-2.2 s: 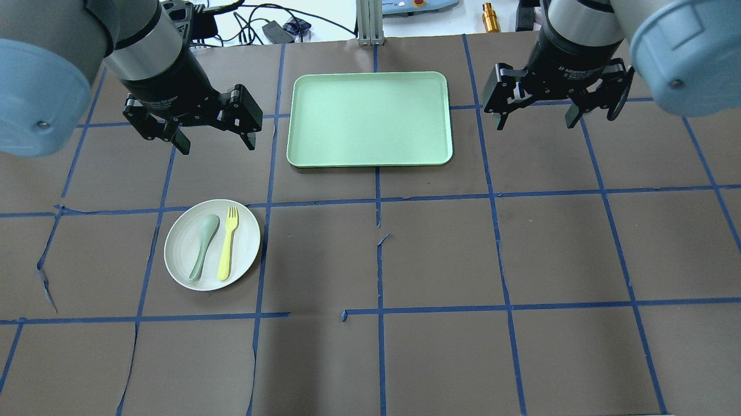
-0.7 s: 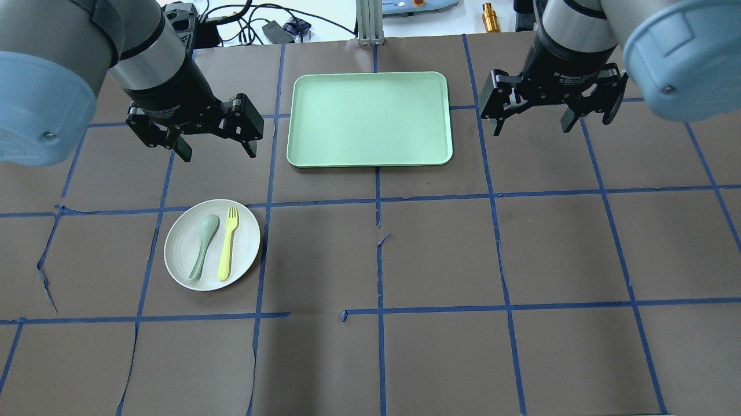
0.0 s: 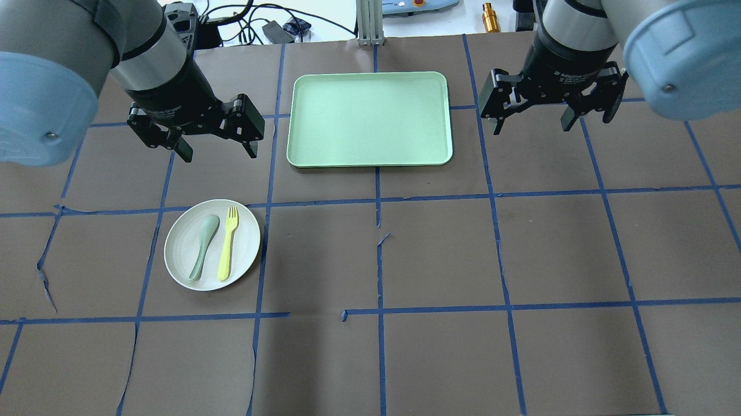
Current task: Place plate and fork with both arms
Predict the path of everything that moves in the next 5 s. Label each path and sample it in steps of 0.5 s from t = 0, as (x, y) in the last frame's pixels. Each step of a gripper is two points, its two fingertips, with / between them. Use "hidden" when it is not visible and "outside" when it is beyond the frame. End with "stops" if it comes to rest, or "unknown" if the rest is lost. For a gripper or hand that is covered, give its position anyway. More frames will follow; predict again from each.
white round plate: (212, 244) (212, 244) (212, 244) (212, 244) (211, 244) (210, 243) (209, 243) (212, 226) (217, 201) (230, 173) (269, 132)
yellow plastic fork: (228, 243) (228, 243) (228, 243) (228, 243) (228, 242) (226, 242) (225, 242) (228, 224) (233, 199) (246, 170) (284, 131)
pale green spoon: (205, 245) (205, 245) (205, 245) (205, 245) (204, 245) (203, 244) (201, 244) (204, 227) (209, 204) (221, 176) (260, 137)
robot's left gripper: (194, 158)/(253, 153) (171, 164)/(228, 163) (150, 202)/(195, 197) (145, 240)/(184, 235) (152, 251)/(184, 247) (163, 254)/(179, 252) (169, 252)/(171, 251) (162, 244)/(165, 243) (165, 224)/(166, 223) (186, 186)/(188, 185) (231, 141)/(232, 140)

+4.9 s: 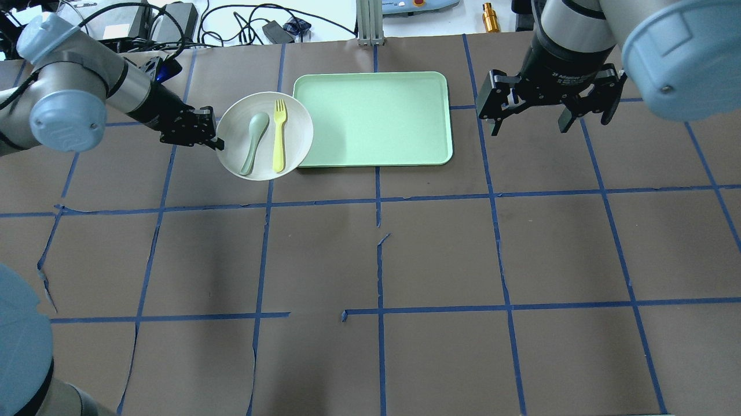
white round plate: (264, 136) (309, 101) (343, 89) (364, 99) (372, 104) (373, 105) stops
yellow plastic fork: (279, 135) (322, 100) (355, 90) (376, 100) (382, 105) (383, 107) stops
pale green spoon: (255, 141) (299, 106) (334, 94) (354, 105) (362, 109) stops
robot's left gripper: (225, 145)/(227, 144) (266, 111)/(267, 111) (303, 100)/(304, 99) (323, 109)/(324, 108) (331, 112)/(332, 112) (331, 114)/(332, 113) (325, 116)/(336, 112) (301, 115)/(333, 102) (248, 137)/(287, 129) (207, 135)/(254, 129) (188, 136)/(243, 131)

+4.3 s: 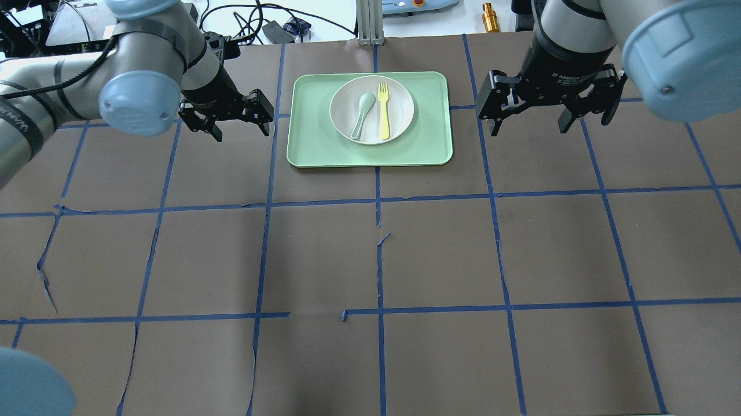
robot's left gripper: (222, 139)/(265, 133) (196, 132)/(248, 126) (182, 142)/(239, 137) (185, 149)/(241, 145) (187, 155)/(242, 151) (187, 157)/(243, 153) (190, 164)/(245, 160) stops
robot's right gripper: (497, 131)/(560, 127) (498, 132)/(561, 128) (499, 133)/(562, 129) (493, 129)/(555, 126) (440, 116)/(493, 116) (396, 111)/(438, 112) (382, 104)/(419, 103) (372, 106)/(407, 106) (371, 122)/(402, 121) (375, 124)/(398, 123) (379, 126)/(394, 125)

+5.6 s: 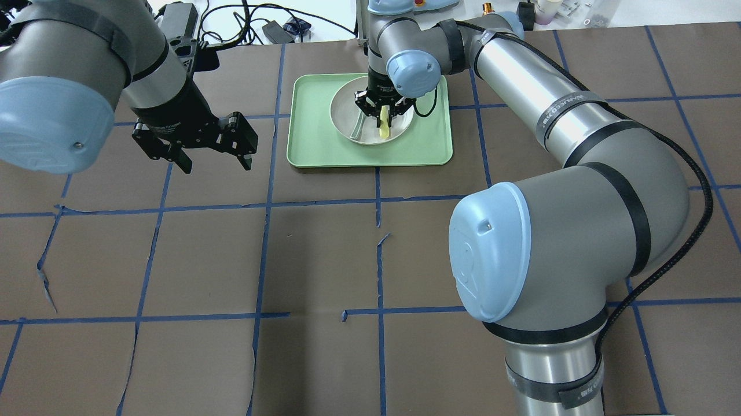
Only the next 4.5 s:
yellow plastic fork: (383, 111) (395, 106) (426, 108) (430, 116) stops
robot's left gripper: (193, 169)/(247, 165) (193, 169)/(247, 165) (193, 169)/(247, 166) (193, 169)/(247, 165) (193, 169)/(247, 165) (191, 168)/(246, 165) (191, 168)/(246, 164) (187, 164)/(243, 160) (182, 154)/(239, 151) (180, 166)/(238, 162)
robot's right gripper: (382, 123)/(391, 122) (389, 119)/(398, 118) (423, 122)/(432, 121) (428, 131)/(437, 130) (419, 121)/(451, 119) (434, 131)/(479, 128) (462, 186)/(512, 183) (475, 171)/(531, 168) (487, 136)/(550, 132) (487, 147)/(551, 143)

